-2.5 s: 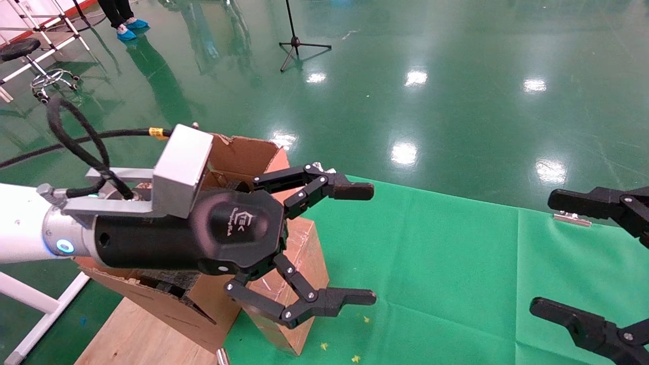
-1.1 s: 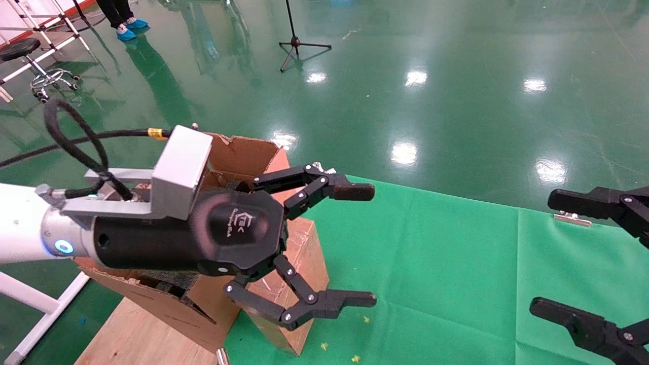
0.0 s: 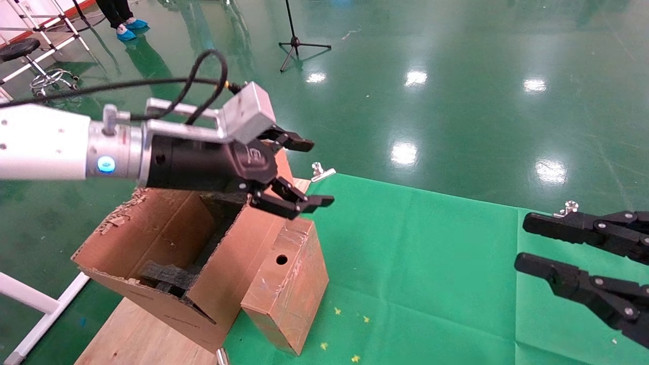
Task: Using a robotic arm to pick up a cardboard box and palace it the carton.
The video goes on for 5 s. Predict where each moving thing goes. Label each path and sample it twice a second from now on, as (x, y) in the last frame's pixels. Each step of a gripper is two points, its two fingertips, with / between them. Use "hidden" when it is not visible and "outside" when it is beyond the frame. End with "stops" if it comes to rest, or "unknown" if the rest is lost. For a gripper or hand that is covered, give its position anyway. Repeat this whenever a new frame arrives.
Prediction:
small brown cardboard box: (287, 285) (287, 285) (287, 285) (287, 285) (287, 285) (287, 285) (283, 284) (253, 156) (179, 173) (141, 198) (153, 204)
left gripper: (312, 146)/(333, 201) (279, 201)/(300, 222) (285, 225)/(308, 244) (282, 255)/(304, 278) (279, 258)/(300, 281) (279, 260)/(299, 279) (281, 261)/(293, 273) (236, 129)/(245, 140) (165, 144)/(172, 155) (126, 165)/(133, 176) (141, 164)/(149, 175)
right gripper: (524, 222)/(515, 262) (521, 237)/(518, 247) (522, 237)/(519, 246) (522, 237)/(519, 246) (521, 235)/(518, 249) (524, 222)/(515, 262) (537, 206)/(521, 289) (549, 200)/(530, 304) stops

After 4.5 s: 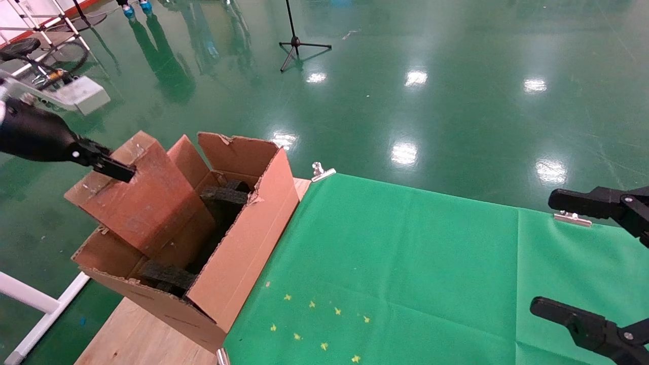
small brown cardboard box: (141, 198) (153, 204) (159, 223) (165, 235) (168, 240) (170, 240) (189, 251) (202, 258) stops
left gripper: (126, 165)/(133, 176) (141, 164)/(149, 175) (149, 195)/(157, 204) (160, 214)/(169, 223) (164, 221)/(173, 230) (163, 219)/(172, 229) (169, 181)/(185, 191) (177, 153)/(198, 164) (188, 147)/(214, 163) (221, 148)/(247, 172) (278, 152)/(299, 188)

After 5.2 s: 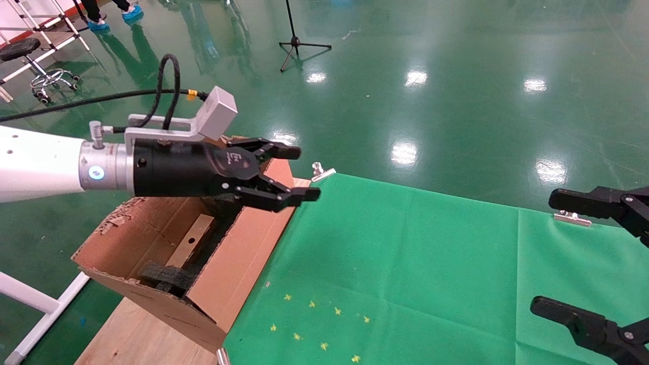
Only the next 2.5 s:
left gripper: (300, 153)/(319, 194) (345, 167)/(357, 234) (373, 193)/(374, 302) (375, 195)/(376, 305) (373, 192)/(375, 299) (373, 192)/(375, 297)

